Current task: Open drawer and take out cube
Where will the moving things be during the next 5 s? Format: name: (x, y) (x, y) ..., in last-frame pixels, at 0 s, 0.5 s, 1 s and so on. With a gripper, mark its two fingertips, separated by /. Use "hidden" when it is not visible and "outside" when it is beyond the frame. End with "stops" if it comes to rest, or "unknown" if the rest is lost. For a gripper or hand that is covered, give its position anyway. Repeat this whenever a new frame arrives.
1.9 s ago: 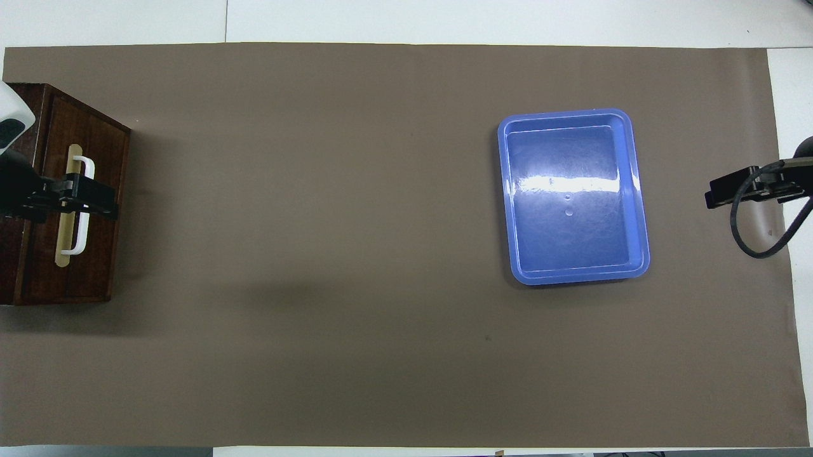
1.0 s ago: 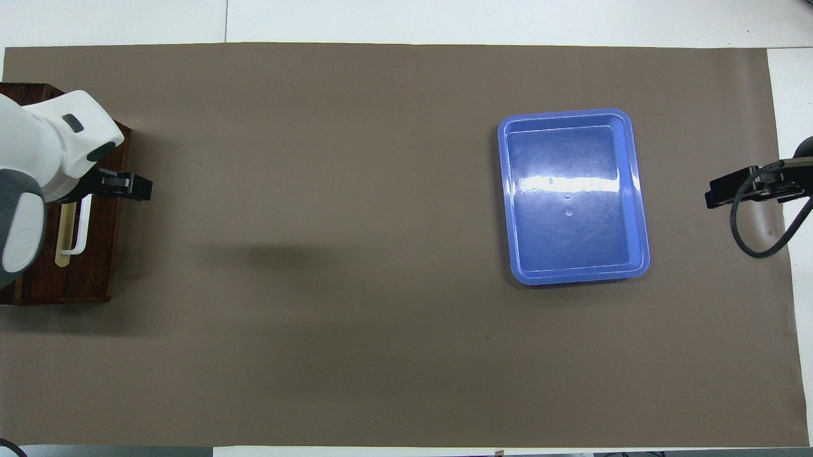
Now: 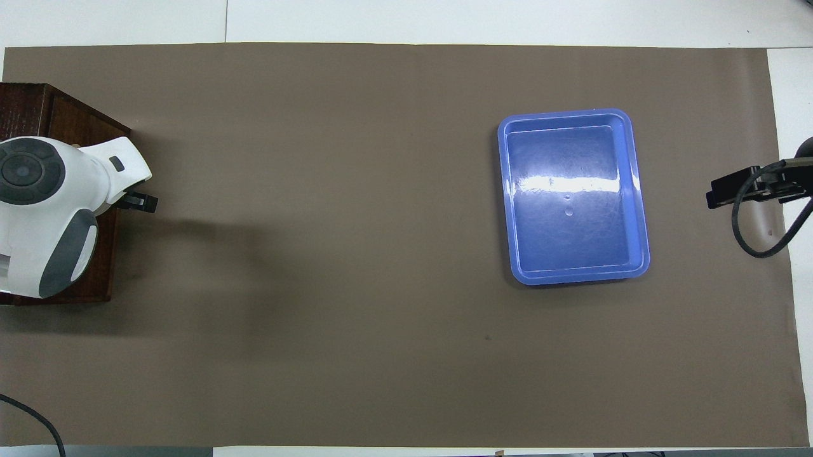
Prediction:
wooden drawer with white handle: (74, 203) (86, 202) (97, 203) stops
yellow cube: hidden hidden hidden (107, 227) (107, 227) (107, 227) (106, 226) (104, 200) (213, 198) (308, 198) (350, 201)
robot's left gripper: (139, 198)/(83, 185) (203, 194)/(149, 186) (227, 200)/(175, 193) (200, 171)/(138, 175) (66, 155)/(24, 203) (86, 185)/(77, 238) (102, 199)/(98, 243) (80, 179)/(79, 212) (191, 171)/(194, 206) (313, 190)/(323, 222) (329, 187)/(339, 216)
robot's right gripper: (779, 194)/(713, 199) (779, 195)/(713, 200) (780, 195)/(714, 200) (781, 195)/(715, 200) (781, 195)/(715, 200) (781, 195)/(715, 200) (778, 200)/(712, 203) (774, 204)/(709, 207) (722, 233)/(663, 215) (610, 246)/(572, 204) (514, 253)/(492, 204)

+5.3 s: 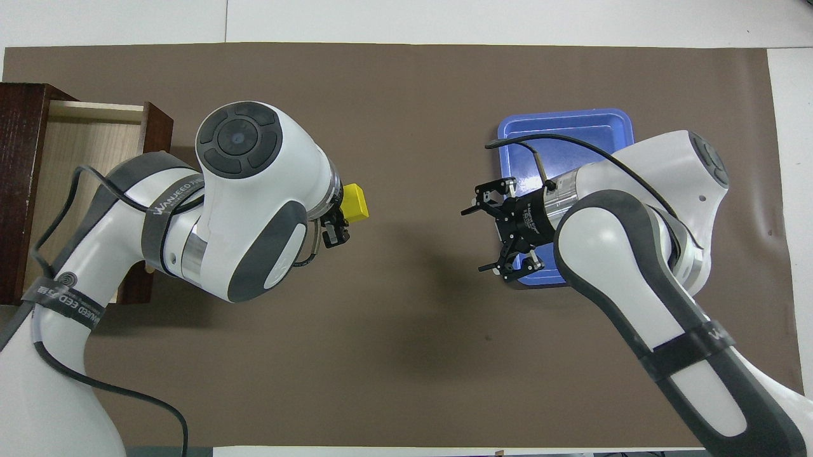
yellow cube: (351, 203) (361, 213) (367, 218) (372, 222) (373, 223) (373, 223) (373, 223) (374, 225) (375, 226) (373, 225) (388, 211)
robot's left gripper: (332, 191)/(341, 221) (342, 200)/(350, 229) (348, 204)/(355, 233) (356, 211)/(362, 240) (356, 211)/(362, 240) (356, 210)/(363, 240) (356, 211)/(362, 240) (355, 211)/(362, 240) (357, 213)/(363, 242) (355, 210)/(362, 241) (271, 161)/(288, 209)
robot's right gripper: (480, 265)/(463, 215) (424, 259)/(412, 209) (401, 253)/(389, 204) (391, 244)/(381, 194) (388, 244)/(379, 195) (385, 250)/(376, 201) (380, 255)/(370, 206) (380, 254)/(371, 207) (377, 243)/(371, 215) (377, 242)/(371, 214) (381, 237)/(376, 208)

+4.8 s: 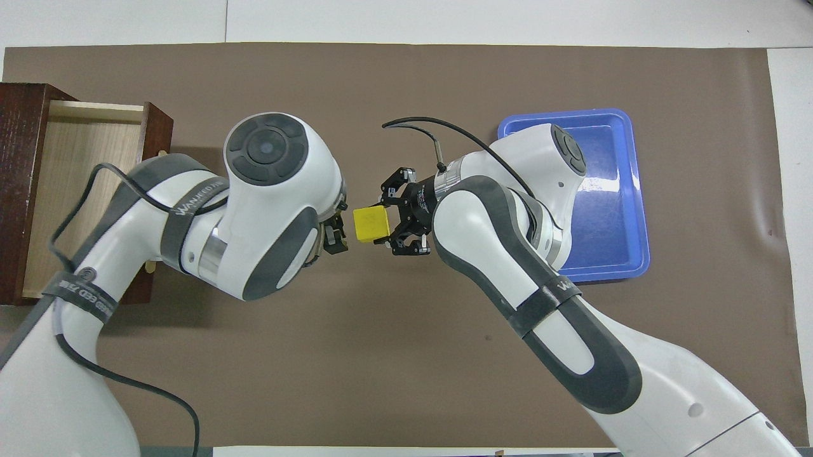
wooden drawer with white handle: (97, 203) (96, 203) (89, 199) (76, 203) stops
yellow cube: (371, 223) (410, 197) (511, 165) (541, 177) (541, 183) (538, 177) stops
robot's left gripper: (326, 184)/(338, 231) (223, 152)/(237, 201) (153, 146)/(156, 195) (74, 152)/(69, 202) (95, 147)/(78, 198) (122, 171)/(72, 216) (125, 199)/(60, 220) (136, 212)/(68, 227) (139, 213)/(73, 227) (141, 214)/(73, 225) (129, 216)/(62, 222)
robot's right gripper: (377, 240)/(372, 212) (414, 215)/(410, 186) (515, 181)/(514, 153) (544, 194)/(541, 169) (540, 198)/(537, 173) (537, 193)/(534, 168) (535, 200)/(530, 163) (542, 186)/(537, 142) (592, 177)/(570, 129) (675, 181)/(623, 159) (775, 205)/(703, 206)

